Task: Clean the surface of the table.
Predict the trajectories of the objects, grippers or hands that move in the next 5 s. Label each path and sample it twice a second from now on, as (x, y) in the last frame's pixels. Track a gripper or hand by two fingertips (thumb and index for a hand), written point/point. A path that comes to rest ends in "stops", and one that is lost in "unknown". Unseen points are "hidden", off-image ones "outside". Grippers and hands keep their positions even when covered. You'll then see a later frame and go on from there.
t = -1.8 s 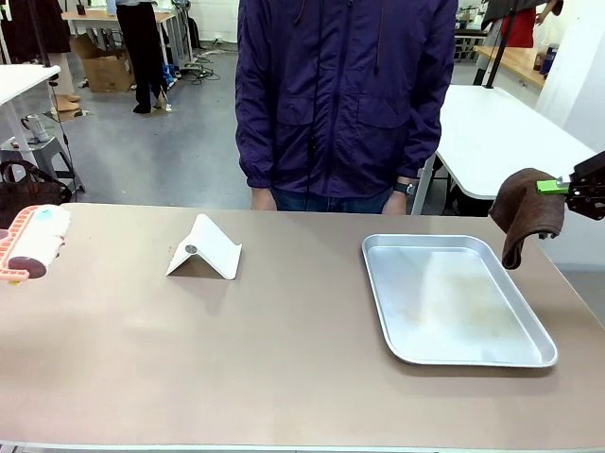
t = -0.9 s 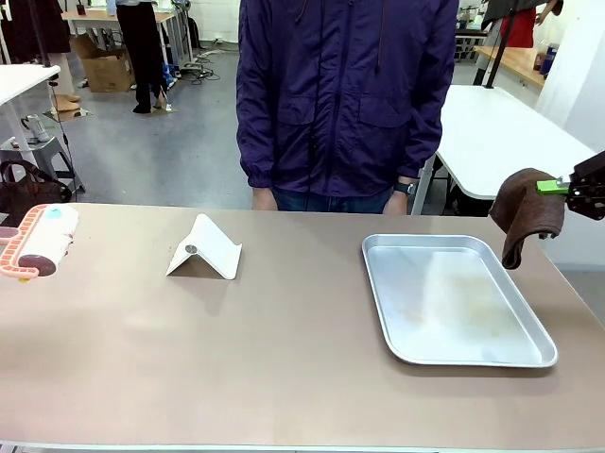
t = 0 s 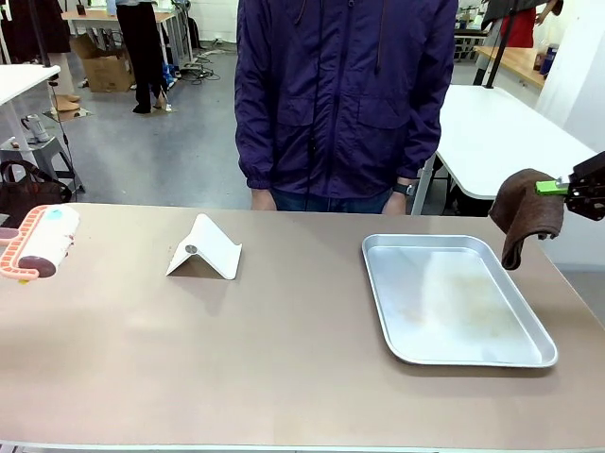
pink lint roller with black handle: (14, 237) (68, 226) (141, 188) (167, 192) (173, 193) (188, 205) (202, 214) (208, 217) (210, 218) (213, 226) (213, 230)
brown towel: (526, 211) (472, 206) (375, 212) (327, 231) (321, 236) (313, 250) (310, 263) (311, 264) (314, 260) (320, 259) (321, 260)
hand on the right: (381, 219)/(388, 232) (382, 220)/(389, 233) (384, 221)/(390, 234) (381, 220)/(387, 234) (375, 219)/(382, 232) (370, 217)/(376, 230) (368, 216)/(375, 229) (370, 216)/(376, 229) (372, 216)/(379, 229) stops
robot's left gripper: outside outside/(2, 215) (97, 163)/(94, 172) (142, 168)/(137, 176) (142, 169)/(137, 177) (163, 177)/(156, 182) (183, 187)/(175, 191) (191, 190)/(182, 194) (195, 188)/(187, 192) (197, 199)/(188, 203) (196, 203)/(188, 207)
robot's right gripper: (536, 194)/(536, 190) (480, 189)/(480, 186) (379, 196)/(379, 194) (320, 223)/(319, 221) (322, 221)/(321, 219) (312, 236)/(311, 234) (308, 253)/(307, 251) (310, 252)/(309, 251) (312, 247)/(311, 245) (318, 247)/(317, 245) (319, 247)/(318, 245)

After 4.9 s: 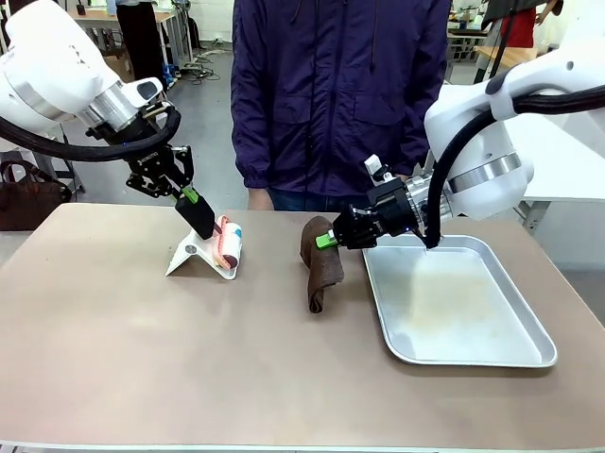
brown towel: (321, 260) (321, 261) (320, 261) (320, 262) (319, 264) (319, 265) (322, 271) (324, 277) (320, 284) stops
robot's left gripper: (196, 202)/(187, 206) (200, 207)/(191, 210) (200, 206)/(191, 209) (200, 206)/(191, 210) (196, 206)/(188, 210) (195, 208)/(187, 213) (201, 200)/(174, 216) (201, 195)/(171, 214) (186, 178)/(152, 199) (145, 157)/(112, 183) (72, 160)/(53, 198)
robot's right gripper: (319, 247)/(318, 245) (319, 248)/(317, 246) (318, 248)/(317, 247) (318, 250)/(317, 248) (318, 251)/(317, 250) (317, 252)/(316, 250) (327, 257)/(315, 241) (327, 259)/(314, 243) (339, 274)/(316, 258) (358, 249)/(328, 237) (384, 236)/(365, 210)

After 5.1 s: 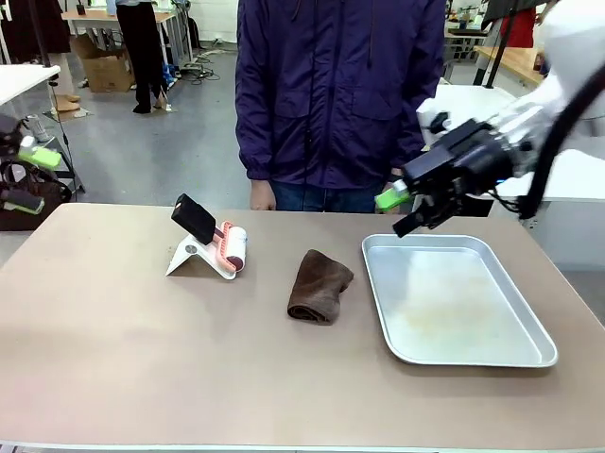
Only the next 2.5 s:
robot's left gripper: (59, 167)/(44, 206) (5, 199)/(19, 237) (7, 194)/(20, 231) (13, 191)/(25, 229) stops
robot's right gripper: (396, 232)/(381, 204) (463, 203)/(473, 159) (502, 190)/(522, 142) stops

